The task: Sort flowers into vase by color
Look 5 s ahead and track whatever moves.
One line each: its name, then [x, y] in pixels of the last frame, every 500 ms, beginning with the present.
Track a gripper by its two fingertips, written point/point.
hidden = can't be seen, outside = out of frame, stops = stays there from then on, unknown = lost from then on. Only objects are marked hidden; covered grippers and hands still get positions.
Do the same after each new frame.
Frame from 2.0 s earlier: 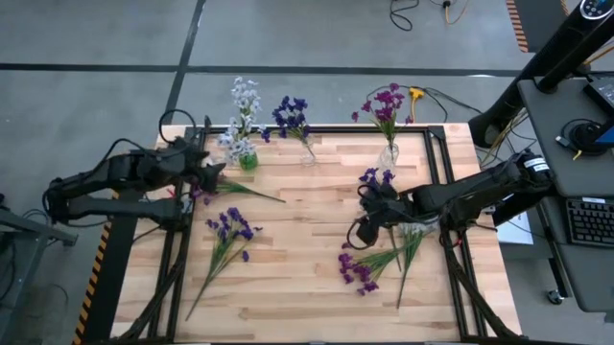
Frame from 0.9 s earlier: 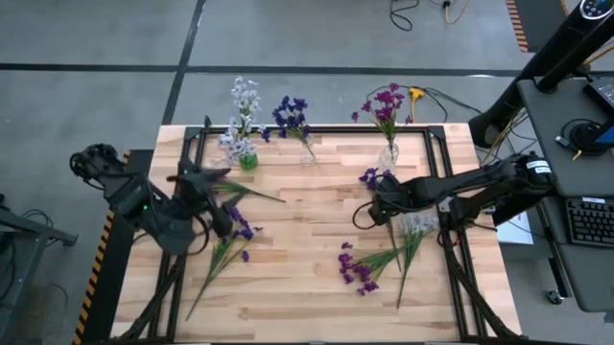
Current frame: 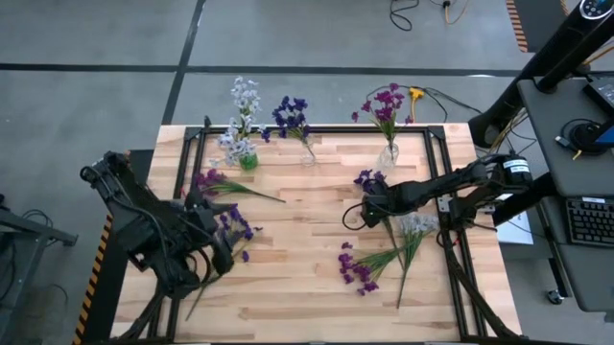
dark purple flower bunch: [379, 204] [375, 203] [355, 195] [351, 164] [347, 134] [342, 103] [330, 94] [321, 98] [315, 103] [314, 112] [315, 120]
robot's left gripper: [238, 206]/[250, 228] [244, 219]/[256, 241] [250, 238]/[259, 259] [289, 281]/[288, 301] [312, 282]/[309, 299] [286, 244]/[285, 262] [263, 218]/[265, 235] [260, 211]/[263, 228] stops
robot's right gripper: [374, 207]/[384, 200] [373, 204]/[376, 201] [350, 193]/[352, 191] [335, 175]/[336, 172] [333, 149]/[334, 146] [336, 108]/[338, 106] [325, 99]/[326, 97] [313, 101]/[315, 99] [312, 103]/[314, 101] [309, 108]/[314, 101] [308, 116]/[316, 104]

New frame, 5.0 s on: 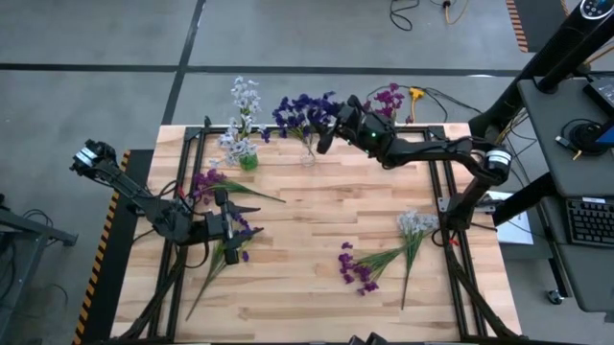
robot's left gripper: [260, 211]/[263, 228] [260, 211]/[263, 228] [260, 211]/[263, 228] [260, 212]/[264, 229] [265, 214]/[270, 230] [230, 240]/[239, 252] [215, 268]/[226, 278] [214, 277]/[225, 287] [217, 275]/[227, 286] [244, 263]/[250, 277] [253, 250]/[258, 264]
robot's right gripper: [308, 116]/[316, 104] [315, 122]/[326, 106] [322, 122]/[334, 105] [326, 128]/[336, 110] [337, 154]/[343, 134] [348, 200]/[348, 178] [357, 219]/[355, 196] [363, 222]/[364, 201] [387, 236]/[389, 217] [391, 263]/[388, 242] [389, 268]/[385, 248]

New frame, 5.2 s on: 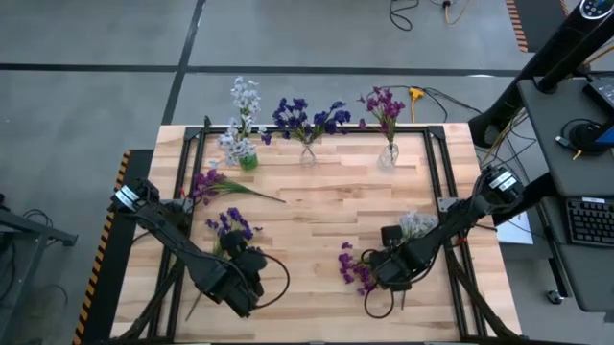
magenta flower bunch: [371, 265] [369, 262] [358, 251] [351, 206] [397, 123] [414, 106] [419, 101] stops
robot's left gripper: [253, 249]/[258, 263] [254, 248]/[259, 262] [257, 244]/[261, 258] [267, 234]/[272, 249] [270, 224]/[275, 239] [271, 211]/[276, 225] [268, 205]/[275, 218] stops
robot's right gripper: [389, 269]/[386, 250] [385, 264]/[384, 259] [371, 253]/[371, 252] [347, 207]/[347, 205] [388, 136]/[389, 135] [408, 116]/[409, 115] stops

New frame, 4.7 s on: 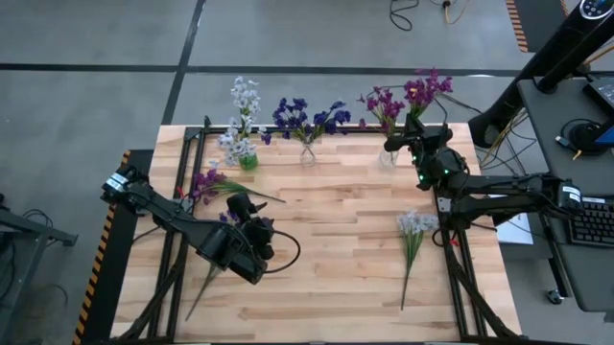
magenta flower bunch: [419, 101] [416, 102] [409, 109] stops
robot's left gripper: [266, 204]/[272, 217] [266, 204]/[272, 217] [266, 204]/[273, 217] [266, 204]/[273, 217] [265, 211]/[271, 225] [259, 226]/[267, 239] [246, 249]/[254, 261] [251, 248]/[258, 261] [259, 251]/[264, 265] [261, 248]/[266, 263] [262, 246]/[268, 260]
robot's right gripper: [408, 113]/[409, 113] [406, 113]/[411, 113] [400, 117]/[411, 115] [392, 124]/[409, 121] [390, 137]/[406, 133] [384, 147]/[398, 141] [372, 168]/[383, 159] [363, 218]/[372, 207] [397, 251]/[410, 241] [411, 256]/[426, 249] [405, 257]/[416, 251]

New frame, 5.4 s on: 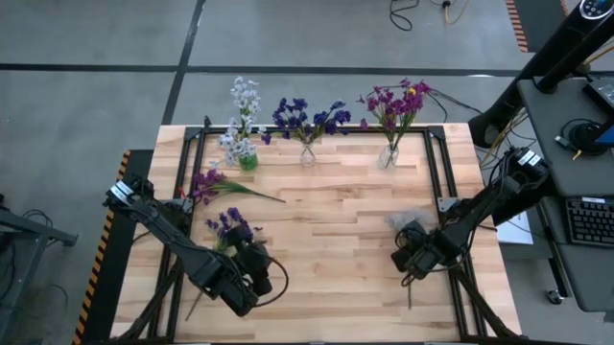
pale blue-white flower bunch: [409, 242] [388, 243] [388, 243] [388, 243] [376, 241] [365, 238] [342, 236] [324, 241] [312, 245] [307, 244] [307, 245]
robot's left gripper: [266, 242]/[273, 256] [288, 257]/[290, 272] [287, 256]/[290, 271] [287, 252]/[291, 267] [292, 255]/[295, 271] [297, 259]/[299, 275] [302, 257]/[304, 274] [310, 246]/[312, 263] [313, 241]/[316, 259] [315, 239]/[317, 263] [323, 237]/[325, 261]
robot's right gripper: [405, 254]/[410, 251] [394, 246]/[395, 245] [397, 257]/[401, 251] [395, 264]/[403, 252] [390, 255]/[391, 253] [380, 252]/[381, 251] [349, 249]/[349, 248] [328, 244]/[328, 244] [318, 251]/[318, 250] stops

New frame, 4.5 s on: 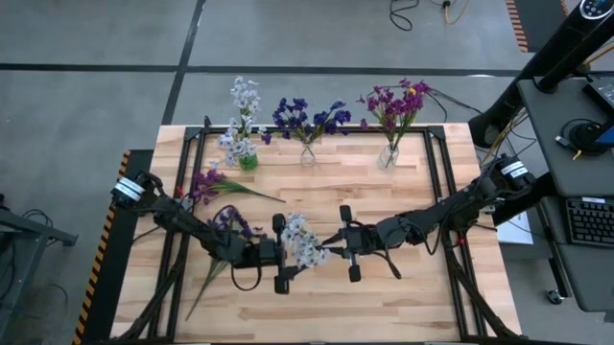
pale blue-white flower bunch: [307, 244] [307, 245] [306, 244] [305, 242] [294, 230] [254, 195] [220, 159] [189, 123] [177, 113] [183, 119] [191, 115]
robot's left gripper: [315, 239]/[317, 263] [323, 237]/[325, 261] [323, 241]/[324, 249] [324, 245]/[324, 246] [317, 236]/[318, 237] [284, 200]/[285, 202] [234, 153]/[235, 154] [195, 107]/[196, 108] [189, 107]/[190, 107] [198, 117]/[199, 117] [205, 114]/[205, 114]
robot's right gripper: [316, 248]/[316, 247] [317, 248]/[317, 248] [317, 250]/[316, 246] [318, 255]/[316, 240] [325, 252]/[323, 235] [334, 247]/[332, 229] [332, 246]/[330, 228] [330, 241]/[329, 222] stops

